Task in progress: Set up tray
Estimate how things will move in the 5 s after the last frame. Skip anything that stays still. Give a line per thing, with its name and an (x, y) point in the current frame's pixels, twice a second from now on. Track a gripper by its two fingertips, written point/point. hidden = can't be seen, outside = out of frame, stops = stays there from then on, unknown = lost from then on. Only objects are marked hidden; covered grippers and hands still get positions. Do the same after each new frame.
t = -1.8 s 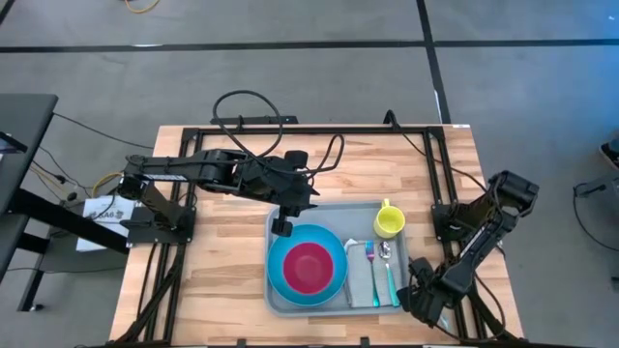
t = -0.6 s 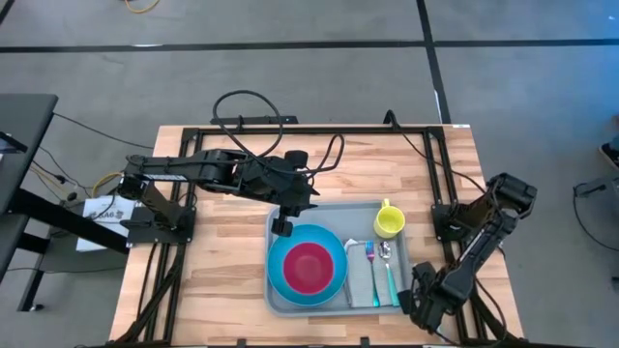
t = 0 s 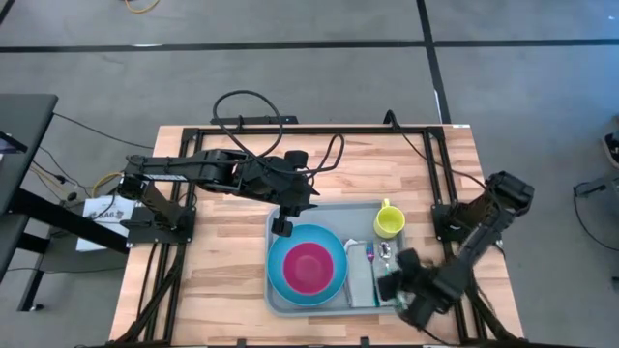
table knife: (408, 289) (385, 284) (375, 282) (374, 281) (373, 281) (373, 281) (373, 281) (372, 281) (365, 274) stops
robot's right gripper: (393, 274)/(393, 274) (375, 261)/(375, 261) (379, 291)/(380, 290) (390, 299)/(396, 295) (383, 299)/(392, 291) (383, 300)/(388, 296) (387, 303)/(392, 299) (384, 302)/(389, 298) (375, 297)/(377, 296) (371, 296)/(373, 295) (367, 297)/(369, 296)

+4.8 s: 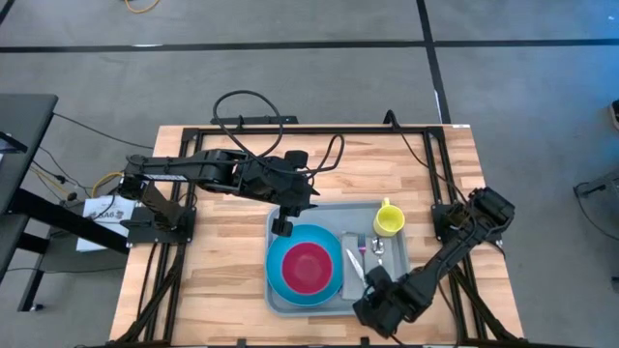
table knife: (365, 280) (360, 274) (356, 268) (356, 269) (356, 271) (356, 272) (355, 271) (357, 271) (360, 271) (363, 272) (366, 273)
robot's right gripper: (373, 302)/(375, 301) (358, 280)/(359, 279) (353, 282)/(355, 281) (354, 285)/(357, 284) (351, 280)/(358, 278) (348, 279)/(362, 275) (351, 279)/(365, 274) (353, 282)/(366, 276) (358, 281)/(372, 276) (357, 281)/(371, 274) (370, 265)/(385, 256)

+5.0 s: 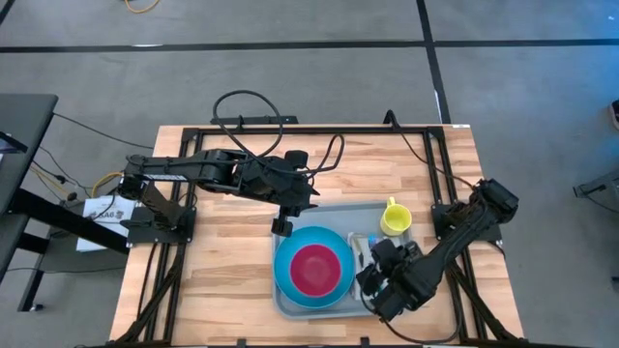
robot's left gripper: (319, 196)/(317, 205) (319, 196)/(317, 204) (243, 155)/(246, 164) (195, 211)/(189, 221) (153, 198)/(147, 208) (195, 228)/(190, 237) (229, 216)/(227, 225) (234, 211)/(233, 220) (239, 216)/(238, 224) stops
robot's right gripper: (370, 265)/(385, 256) (369, 264)/(377, 247) (400, 224)/(405, 204) (420, 247)/(412, 228) (425, 240)/(416, 220) (411, 215)/(408, 196) (407, 201)/(408, 182) (396, 213)/(395, 194) (387, 215)/(386, 199) stops

